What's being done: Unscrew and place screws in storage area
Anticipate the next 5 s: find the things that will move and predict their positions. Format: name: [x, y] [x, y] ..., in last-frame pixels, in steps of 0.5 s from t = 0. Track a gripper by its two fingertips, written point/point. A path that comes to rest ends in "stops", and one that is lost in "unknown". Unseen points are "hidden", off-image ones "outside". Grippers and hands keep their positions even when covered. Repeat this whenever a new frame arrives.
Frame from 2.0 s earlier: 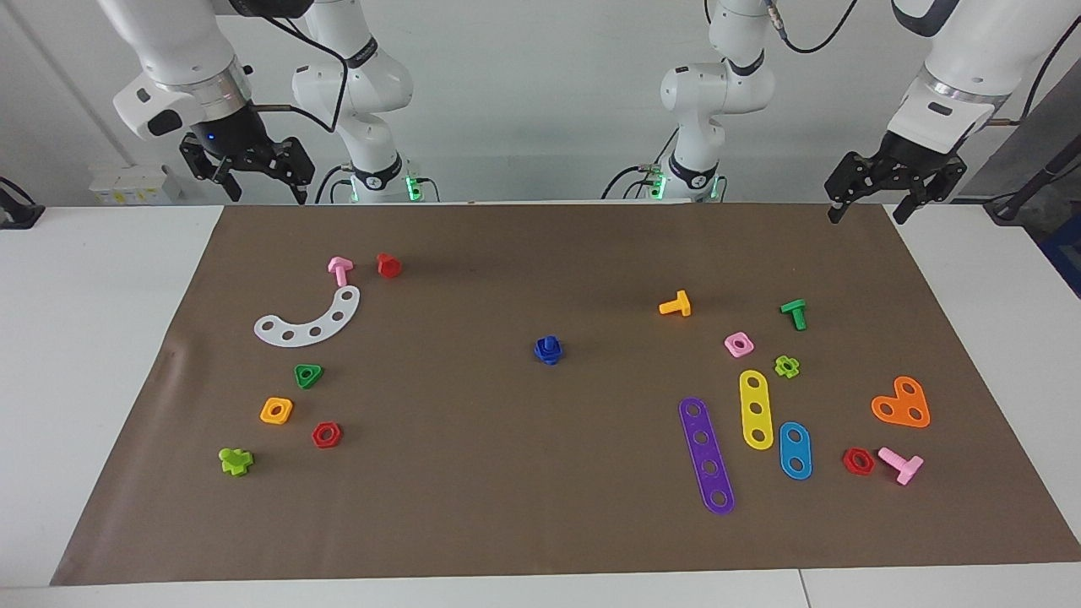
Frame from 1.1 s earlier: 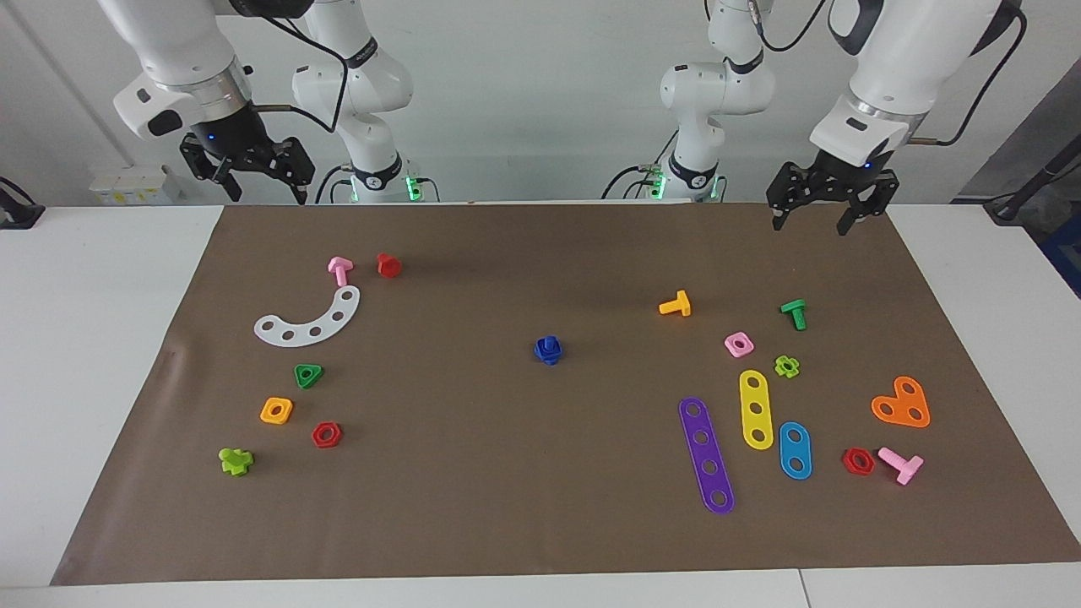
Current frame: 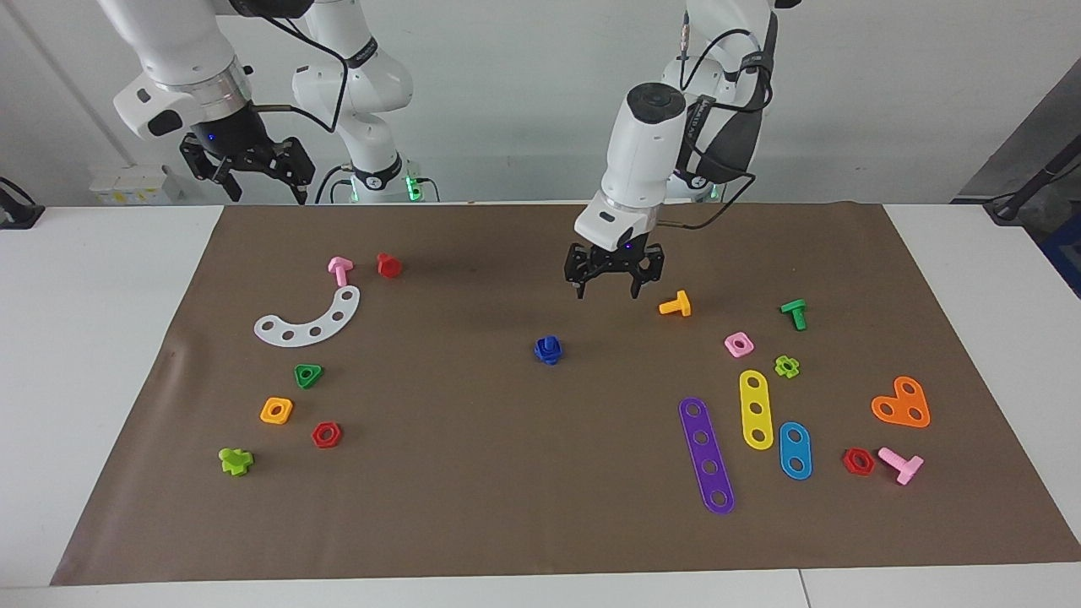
blue square nut: [549, 348] [549, 348] [549, 348] [549, 348] [549, 348] [549, 347] [548, 347] [546, 344] [549, 339] [578, 340] [657, 357]
robot's left gripper: [581, 295]/[630, 294] [543, 316]/[589, 315] [528, 334]/[570, 331] [528, 339]/[567, 333] [527, 346]/[561, 342] [534, 347]/[555, 345] [534, 347]/[555, 344] [533, 344]/[553, 342] [534, 339]/[556, 336] [565, 341]/[587, 338] [649, 357]/[672, 355]

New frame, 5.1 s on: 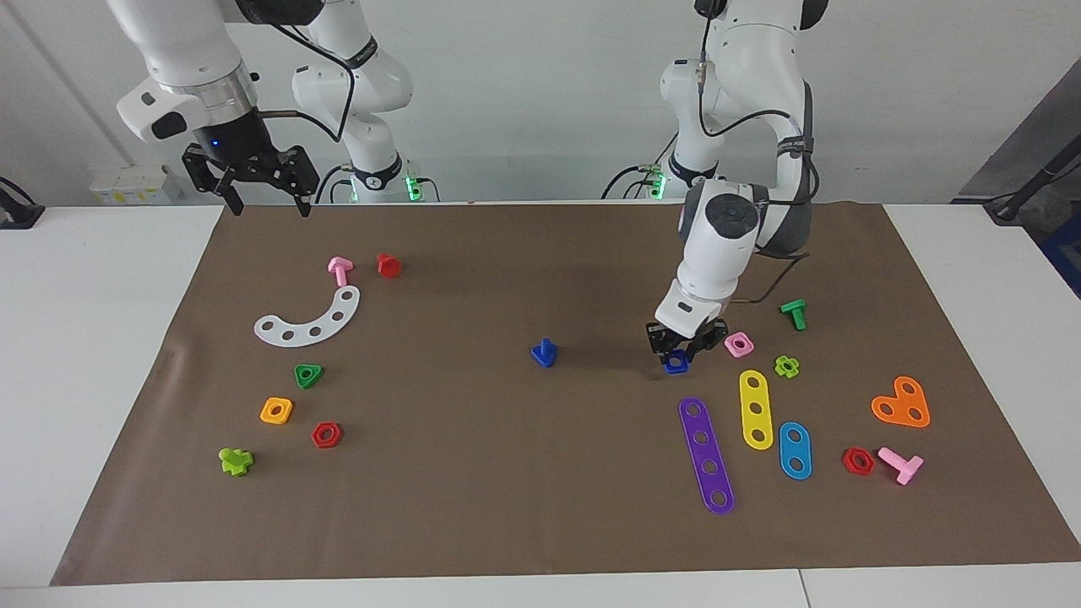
blue screw: [544, 353] [544, 353] [544, 353] [544, 353] [544, 353] [544, 353] [547, 352] [544, 351] [468, 337] [389, 352] [364, 364]
robot's left gripper: [663, 360]/[685, 358] [681, 362]/[702, 361] [675, 357]/[721, 357] [730, 321]/[784, 322] [806, 262]/[866, 263] [828, 228]/[889, 229] [834, 224]/[896, 230] [831, 225]/[891, 230] [825, 221]/[884, 225] stops
robot's right gripper: [243, 212]/[305, 214] [367, 272]/[426, 273] [501, 313]/[552, 314] [527, 332]/[573, 327] [534, 349]/[576, 338] [535, 352]/[568, 339] [540, 352]/[563, 341] [542, 353]/[550, 349] [466, 333]/[476, 330] [365, 352]/[376, 349] [356, 361]/[366, 359]

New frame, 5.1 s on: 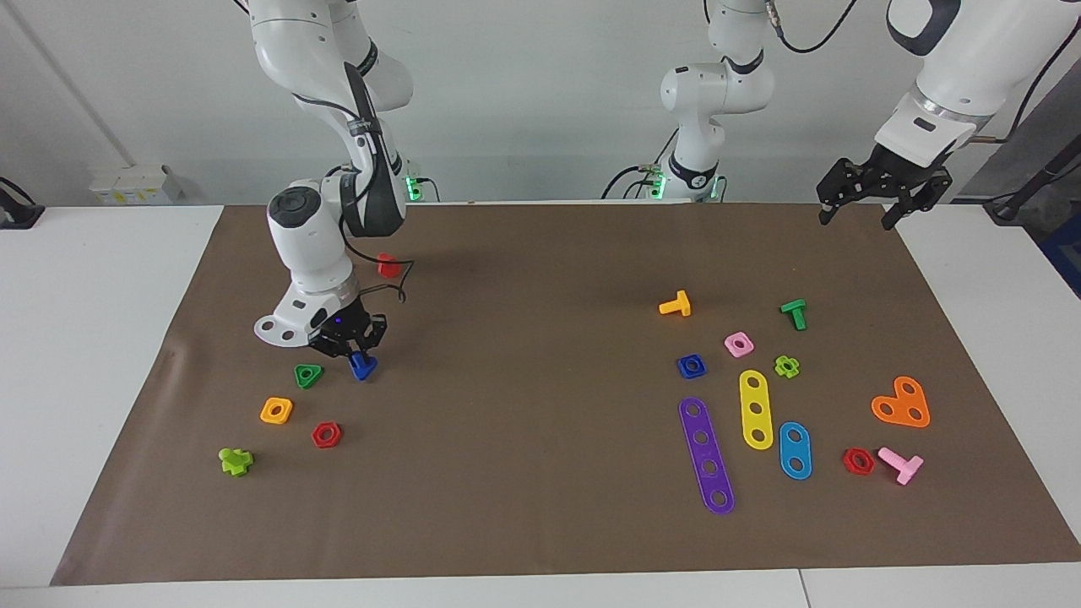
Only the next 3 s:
robot's right gripper: [356, 363]/[366, 361] [347, 367]/[375, 360] [297, 320]/[351, 318] [209, 237]/[269, 241] [196, 194]/[257, 199] [206, 190]/[268, 193] [206, 181]/[269, 185]

